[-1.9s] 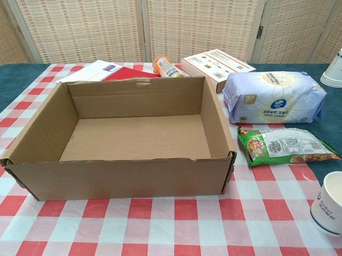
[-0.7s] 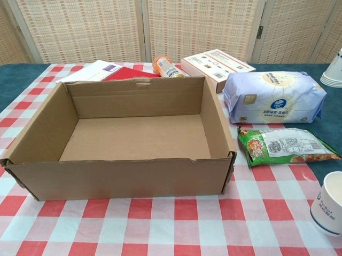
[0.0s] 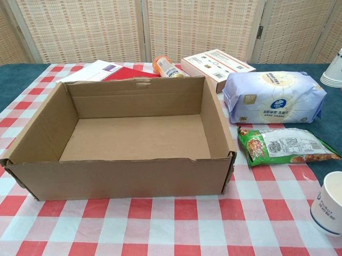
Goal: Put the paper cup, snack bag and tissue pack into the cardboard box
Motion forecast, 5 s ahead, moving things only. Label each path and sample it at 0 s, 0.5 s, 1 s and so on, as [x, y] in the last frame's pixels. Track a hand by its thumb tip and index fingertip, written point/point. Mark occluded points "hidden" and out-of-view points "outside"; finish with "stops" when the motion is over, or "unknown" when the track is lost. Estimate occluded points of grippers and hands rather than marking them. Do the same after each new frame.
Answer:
white paper cup: [331, 204] [331, 204] [331, 204] [331, 204] [331, 204] [331, 204] [329, 191] [332, 122] [273, 53] [176, 52] [122, 93]
robot hand with orange fingertips: outside [341, 179]/[324, 133] [341, 192]/[311, 146] [341, 203]/[304, 159] [341, 208]/[310, 172] [341, 210]/[318, 182] [341, 198]/[322, 172] [341, 129]/[334, 98] [281, 67]/[269, 31] [183, 69]/[166, 31] [129, 108]/[111, 72]

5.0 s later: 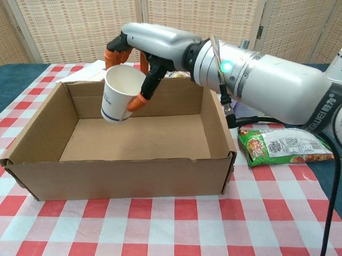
white paper cup: [122, 93] [105, 150] [93, 143] [95, 125] [98, 118] [99, 116] stops
green snack bag: [285, 146] [285, 146] [285, 146] [285, 146] [285, 146] [285, 146] [286, 146] [290, 141] [294, 126] [261, 40] [161, 43]
robot hand with orange fingertips: [129, 108]/[111, 72] [145, 96]/[107, 27] [271, 65]/[231, 13] [313, 107]/[284, 72] [315, 143]/[288, 104] [310, 159]/[283, 121] [299, 162]/[278, 128] [294, 156]/[284, 128] [293, 134]/[297, 115] [255, 47]/[261, 22] [160, 51]/[166, 26]

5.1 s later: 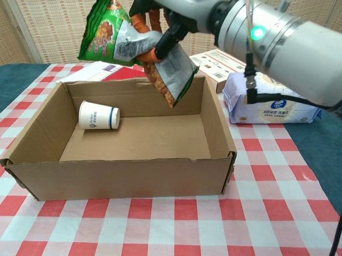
green snack bag: [138, 49] [147, 137] [154, 146] stops
lavender tissue pack: [274, 98] [274, 98] [274, 98] [274, 98] [274, 98] [274, 98] [275, 98] [278, 79] [250, 21] [149, 44] [139, 88]
robot hand with orange fingertips: [138, 58]/[145, 33] [161, 90]/[128, 38] [218, 79]/[182, 23] [297, 80]/[267, 33] [290, 94]/[262, 51] [280, 107]/[254, 68] [274, 110]/[254, 77] [273, 89]/[258, 57] [246, 30]/[229, 0] [153, 58]/[138, 0] [145, 102]/[123, 47]

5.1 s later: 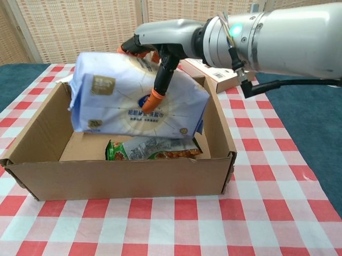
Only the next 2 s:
lavender tissue pack: [137, 97] [120, 118] stops
robot hand with orange fingertips: [144, 110]/[120, 56] [159, 83]/[127, 17] [341, 93]/[338, 47] outside outside

